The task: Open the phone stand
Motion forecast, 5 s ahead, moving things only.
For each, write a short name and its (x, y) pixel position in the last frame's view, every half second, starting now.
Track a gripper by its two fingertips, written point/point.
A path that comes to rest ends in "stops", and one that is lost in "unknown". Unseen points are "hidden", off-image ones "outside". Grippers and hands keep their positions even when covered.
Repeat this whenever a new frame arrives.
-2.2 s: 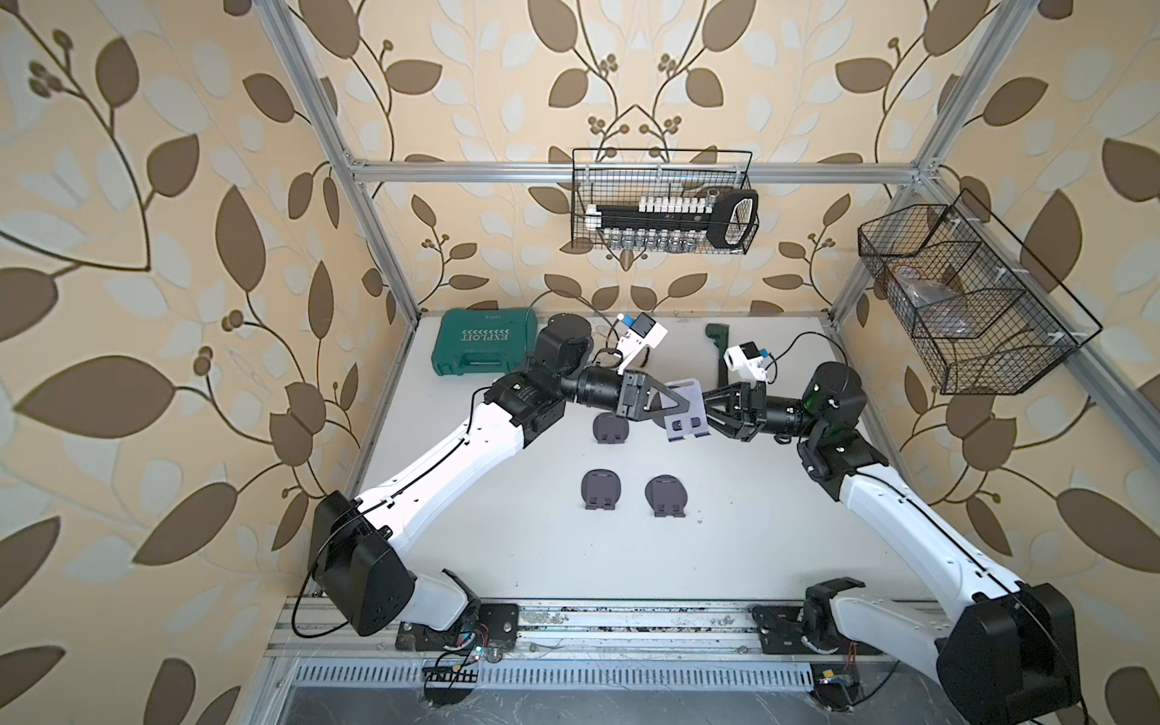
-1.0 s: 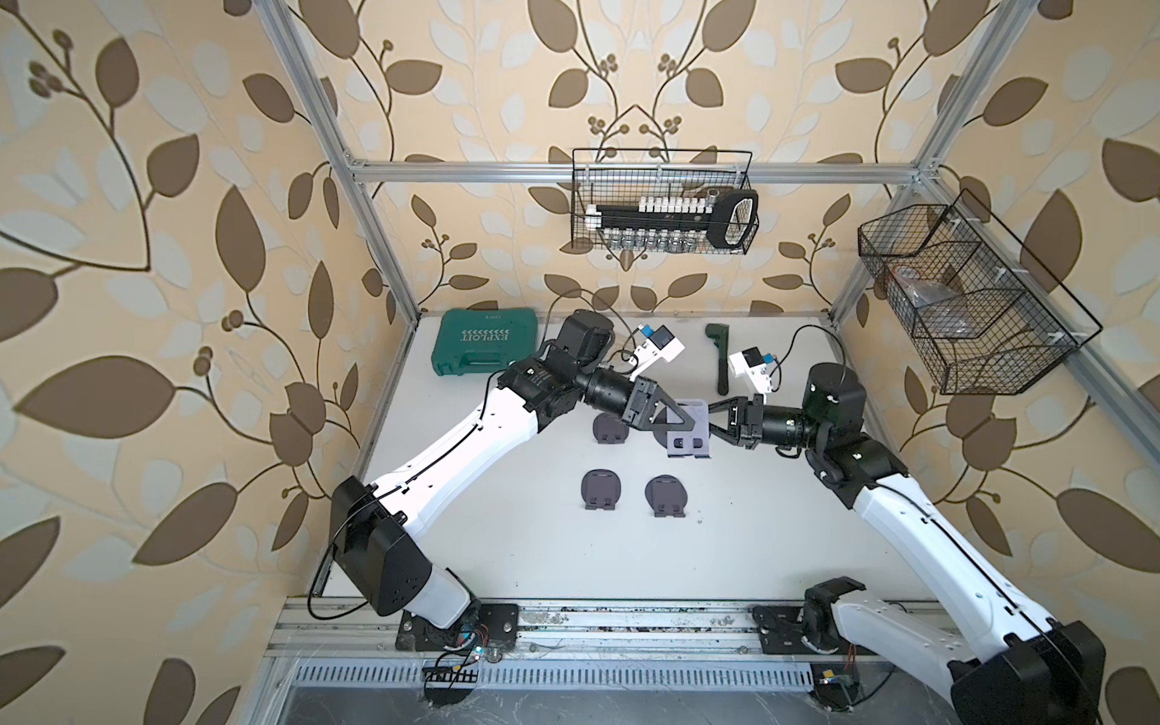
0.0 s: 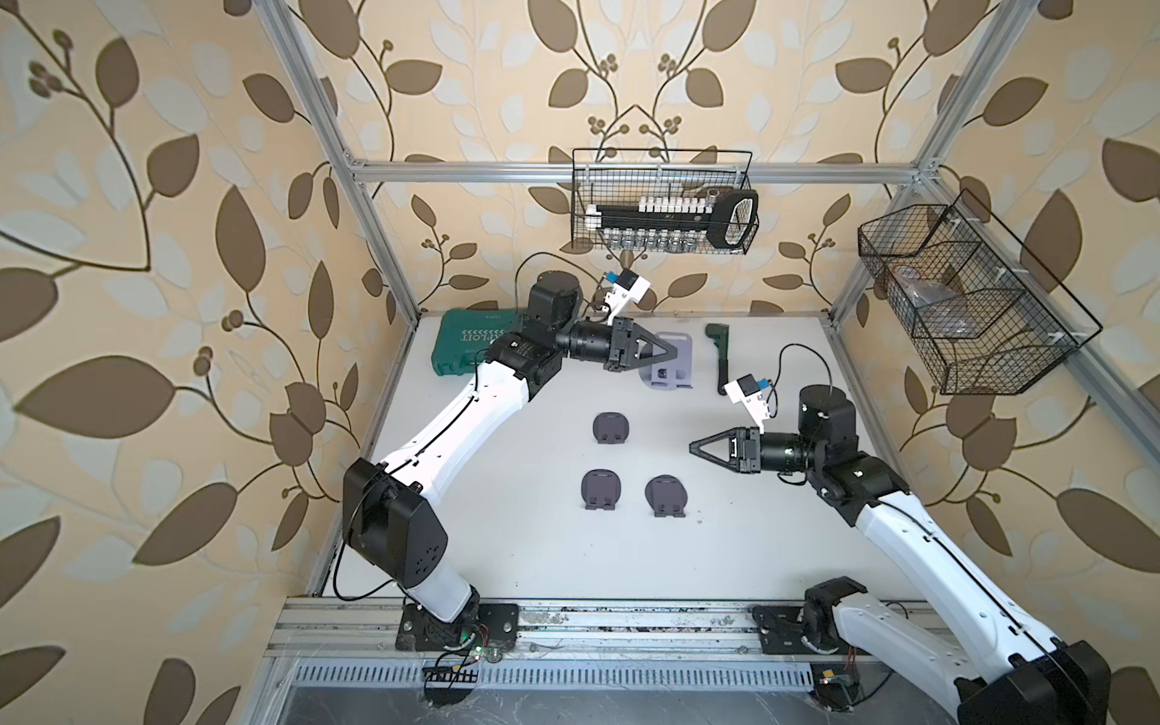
purple-grey folding phone stand: (667, 361) (665, 381) (674, 387) (679, 390) (677, 387) (678, 382) (686, 377) stops
robot's left gripper: (675, 353)/(675, 353) (675, 372)/(676, 372) (688, 381)/(688, 381) (687, 385)/(688, 384) (685, 381)/(685, 381) (686, 374)/(687, 374) (693, 365)/(693, 365) (695, 358)/(695, 358) (696, 359)/(696, 359) (693, 365)/(693, 365) (701, 358)/(701, 358)
robot's right gripper: (692, 448)/(692, 448) (692, 426)/(694, 428) (675, 409)/(677, 410) (671, 404)/(671, 405) (667, 397)/(666, 398) (667, 391)/(666, 392) (677, 391)/(677, 392) (679, 385)/(678, 386) (679, 386)/(678, 387) (676, 391)/(675, 393) (686, 387)/(686, 388)

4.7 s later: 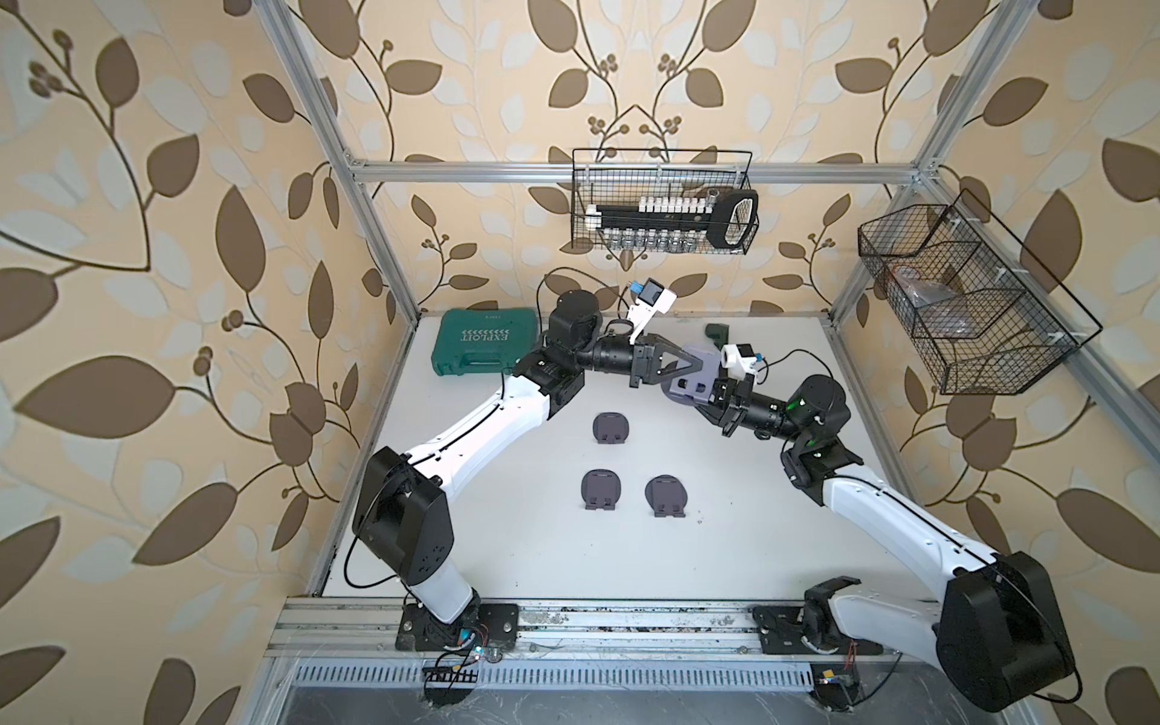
purple-grey folding phone stand: (691, 375) (687, 387) (683, 398) (681, 409) (681, 417) stops
robot's left gripper: (698, 361)/(698, 361) (707, 361)/(707, 361) (695, 381)/(695, 381) (691, 407)/(692, 407) (680, 414)/(688, 417) (660, 392)/(673, 395) (604, 426)/(617, 423) (591, 419)/(605, 416) (597, 417)/(608, 413) (605, 425)/(616, 421) (616, 430)/(618, 429)
robot's right gripper: (678, 389)/(678, 390) (706, 388)/(707, 393) (737, 407)/(742, 417) (739, 420)/(746, 429) (740, 415)/(750, 425) (744, 415)/(756, 425) (711, 425)/(724, 431) (690, 433)/(703, 438) stops

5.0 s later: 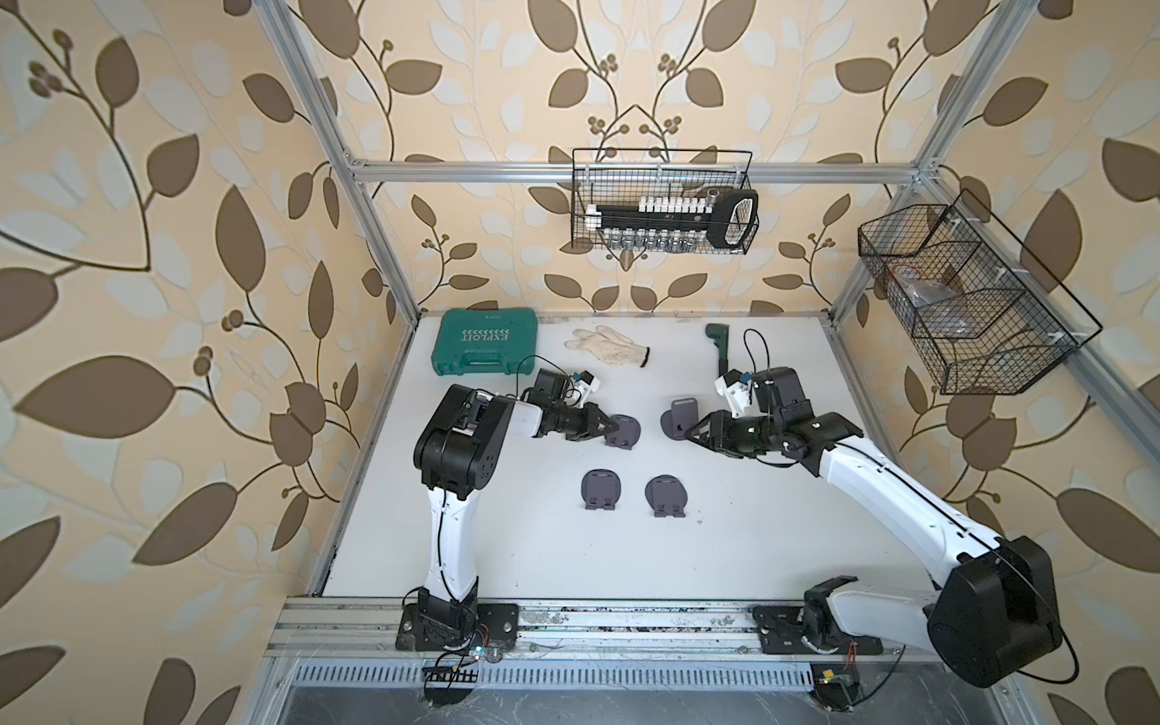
purple-grey folding phone stand: (622, 431) (625, 430) (625, 402) (637, 411) (642, 413) (641, 416) (642, 420) (646, 423) (654, 426) (652, 418) (652, 412)
robot's left gripper: (616, 430)/(618, 429) (625, 426)/(625, 426) (622, 398)/(622, 398) (637, 409)/(637, 409) (635, 407)/(635, 407) (636, 413)/(636, 413) (635, 414)/(635, 413) (638, 416)/(638, 416) (649, 423)/(649, 422) (650, 413)/(650, 413) (647, 403)/(648, 403)
robot's right gripper: (687, 435)/(699, 439) (687, 435)/(699, 439) (685, 425)/(692, 431) (675, 424)/(677, 428) (673, 442)/(675, 445) (667, 445)/(668, 448) (670, 445)/(672, 448) (664, 446)/(666, 448) (662, 437)/(664, 439) (662, 428)/(663, 429) (648, 432)/(648, 433)

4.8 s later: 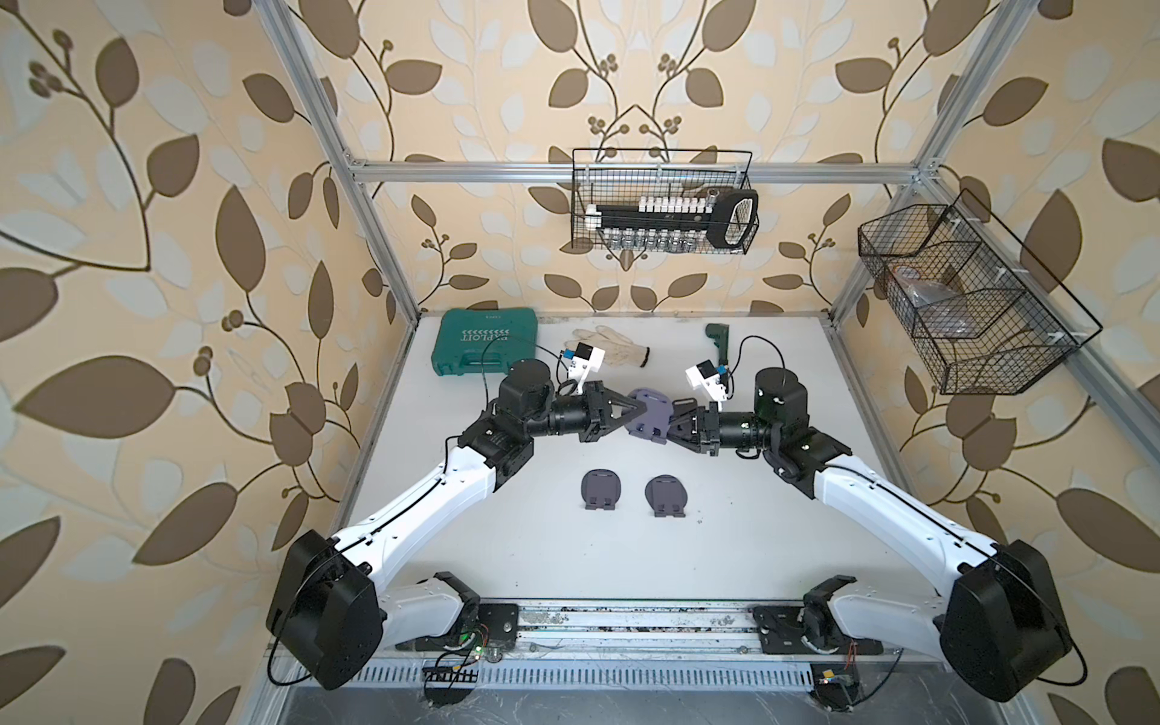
robot's left gripper: (647, 409)/(647, 408) (651, 397)/(651, 397) (657, 390)/(657, 390) (653, 389)/(653, 389) (648, 401)/(649, 397) (656, 402)/(663, 395) (666, 402)/(666, 402) (665, 397)/(666, 397) (661, 390)/(661, 390) (655, 380)/(656, 380) (655, 374)/(655, 374)
robot's right gripper: (654, 431)/(654, 431) (645, 433)/(645, 433) (668, 418)/(670, 420) (666, 411)/(669, 414) (669, 415)/(669, 416) (675, 421)/(675, 422) (676, 421)/(676, 421) (674, 410)/(674, 411) (665, 413)/(665, 414) stops

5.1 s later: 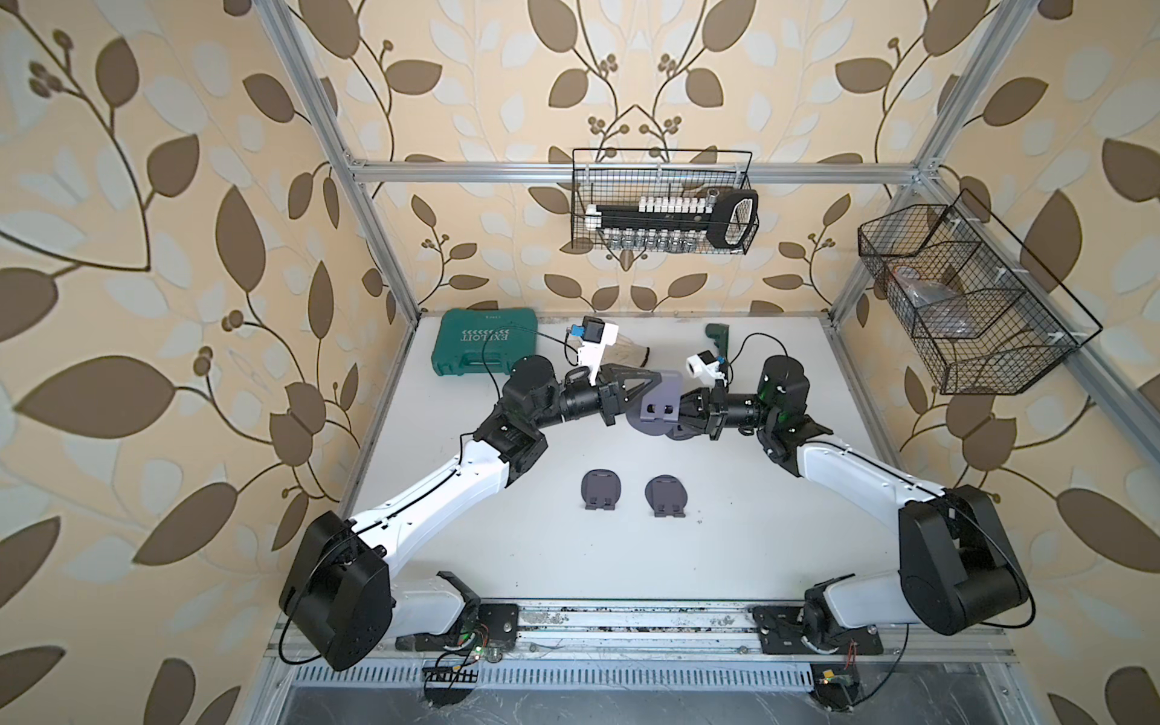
purple-grey folding phone stand: (654, 402) (656, 388) (651, 387) (640, 397) (622, 406) stops
robot's left gripper: (657, 373)/(657, 374) (655, 357)/(655, 357) (649, 364)/(649, 364) (643, 375)/(643, 375) (630, 387)/(630, 387) (620, 392)/(623, 393) (603, 385)/(613, 386) (588, 430)/(602, 428) (584, 487)/(600, 485) (586, 489)/(601, 486) (593, 483)/(607, 480)
robot's right gripper: (661, 410)/(661, 411) (666, 388)/(666, 390) (691, 377)/(701, 383) (709, 387)/(732, 394) (715, 381)/(746, 387) (714, 383)/(749, 390) (725, 386)/(758, 392) (716, 403)/(749, 404) (696, 424)/(724, 424) (686, 425)/(714, 424) (685, 424)/(713, 423)

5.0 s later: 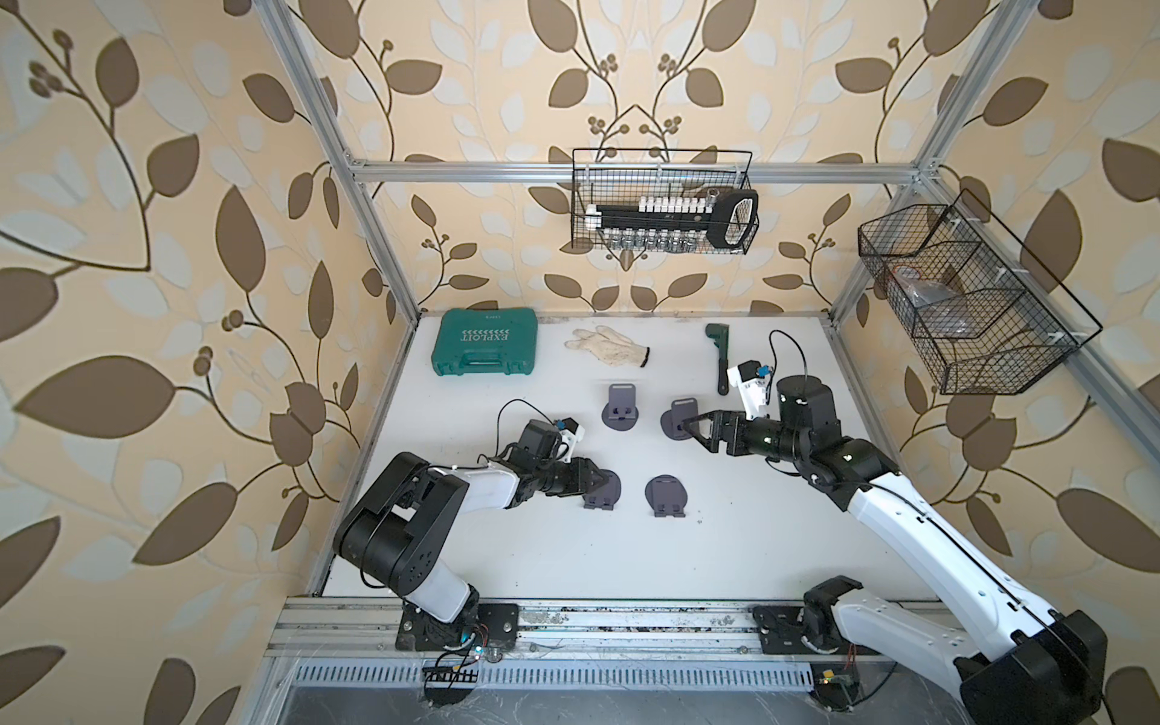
purple-grey folding phone stand: (600, 489) (609, 488) (604, 489) (596, 464) (596, 459) stops
robot's left gripper: (593, 483)/(607, 480) (610, 476)/(610, 476) (607, 477)/(607, 477) (593, 448)/(593, 448) (590, 443)/(590, 442) (592, 443)/(592, 443) (592, 442)/(593, 441) (597, 445)/(597, 445) (602, 440)/(602, 440) stops
robot's right gripper: (685, 424)/(713, 423) (684, 431)/(711, 431) (685, 438)/(709, 438) (675, 457)/(686, 459) (632, 483)/(637, 481) (621, 484)/(626, 482) (621, 484)/(628, 481) (614, 477)/(621, 475) (611, 467)/(614, 466) stops

